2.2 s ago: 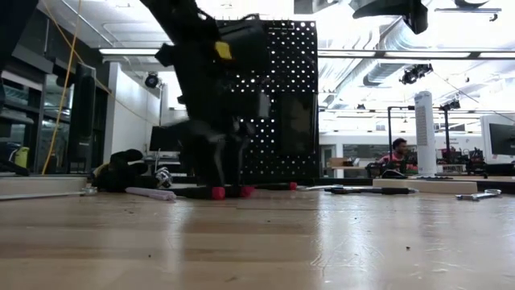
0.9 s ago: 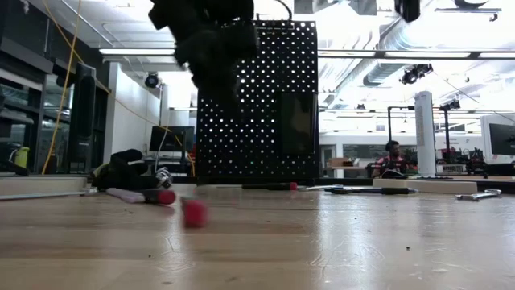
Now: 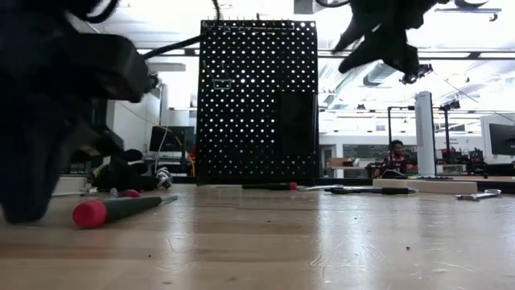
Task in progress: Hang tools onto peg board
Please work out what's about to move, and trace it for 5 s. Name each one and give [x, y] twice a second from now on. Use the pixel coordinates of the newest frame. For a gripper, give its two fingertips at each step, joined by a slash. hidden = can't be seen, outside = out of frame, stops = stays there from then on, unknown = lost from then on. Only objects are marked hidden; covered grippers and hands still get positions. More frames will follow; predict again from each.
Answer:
black screwdriver with red cap: [122, 209] [159, 209] [201, 202] [243, 195] [275, 182] [292, 163] hidden hidden hidden hidden hidden
robot's left gripper: [42, 199]/[42, 199] [159, 197]/[159, 197] [188, 151]/[188, 151] [165, 80]/[165, 80] [157, 39]/[157, 39] outside outside outside outside outside outside
robot's right gripper: [335, 59]/[341, 70] [408, 84]/[408, 84] [336, 92]/[341, 98] [281, 169]/[293, 176] [309, 223]/[308, 217] [351, 207]/[351, 207] [326, 80]/[327, 82] outside outside stops

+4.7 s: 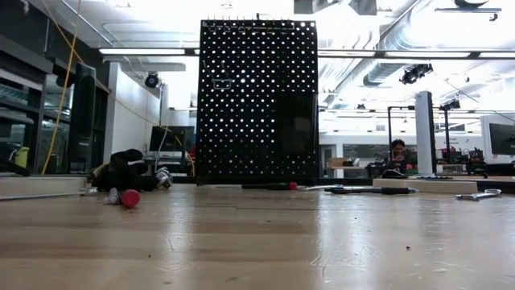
black screwdriver with red cap: hidden hidden hidden hidden hidden hidden hidden hidden hidden [297, 49] [303, 66]
robot's left gripper: outside outside outside outside outside outside outside outside outside [147, 5]/outside [201, 15]/outside
robot's right gripper: outside outside outside outside outside outside outside outside outside [293, 44]/[294, 45] [296, 61]/[303, 64]

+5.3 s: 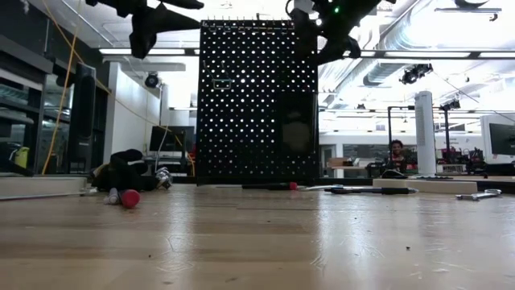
black screwdriver with red cap: [128, 197] [128, 197] [122, 197] [113, 197] [104, 197] [108, 196] [120, 194] [193, 61] hidden hidden hidden
robot's left gripper: [203, 13]/outside [198, 48]/[198, 38] [124, 93]/[107, 78] [164, 162]/[124, 165] [120, 217]/[112, 218] [149, 198]/[145, 198] [167, 190]/[163, 190] [229, 51]/[228, 48] outside outside outside
robot's right gripper: [293, 59]/[309, 65] [321, 36]/[334, 47] [341, 61]/[357, 73] [348, 47]/[365, 66] [350, 46]/[368, 65] [353, 49]/[369, 66] [353, 50]/[369, 67] [344, 40]/[359, 60] outside outside outside

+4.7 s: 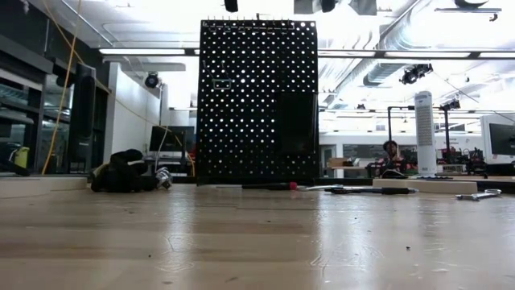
robot's right gripper: outside outside [313, 22]/[314, 23] [306, 50]/[307, 51] [293, 64]/[306, 70] [302, 9]/[314, 24] [322, 12]/[331, 29] [341, 56]/[341, 56] [340, 55]/[340, 56] [340, 52]/[340, 52] [346, 60]/[346, 60]

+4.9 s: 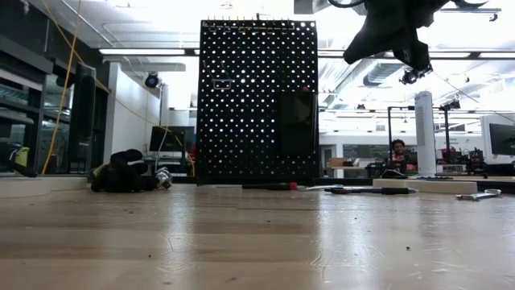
robot's left gripper: outside outside outside outside outside outside outside [61, 103]/[61, 103] outside outside outside
robot's right gripper: [346, 60]/[346, 60] [346, 61]/[346, 61] [348, 62]/[348, 62] [351, 63]/[351, 63] [351, 65]/[351, 65] [353, 66]/[353, 66] [356, 66]/[356, 66] [353, 66]/[353, 66] [342, 65]/[342, 65] [336, 70]/[336, 70] [335, 70]/[335, 70]

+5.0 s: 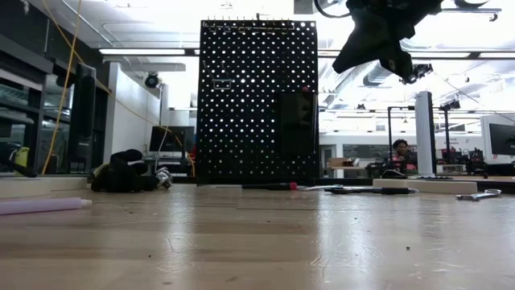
light pink pen: [40, 206] [40, 206] [69, 208] [243, 199] [251, 197] stops
silver wrench: hidden hidden [80, 197] [218, 195] [246, 194] [236, 201] [236, 201] [236, 201] [236, 201] [243, 190] [257, 192]
robot's left gripper: outside outside outside [176, 175]/[176, 175] [221, 182]/[221, 182] [231, 129]/[231, 129] [193, 149]/[193, 149] [193, 158]/[193, 158] [202, 160]/[202, 160] [199, 184]/[199, 184] [200, 198]/[200, 198]
robot's right gripper: [335, 70]/[335, 70] [335, 70]/[335, 70] [335, 70]/[335, 70] [340, 68]/[340, 68] [319, 73]/[320, 77] [302, 73]/[310, 93] [297, 68]/[306, 88] [296, 69]/[306, 89] [295, 70]/[305, 89] [295, 70]/[306, 90] [303, 84]/[314, 109]

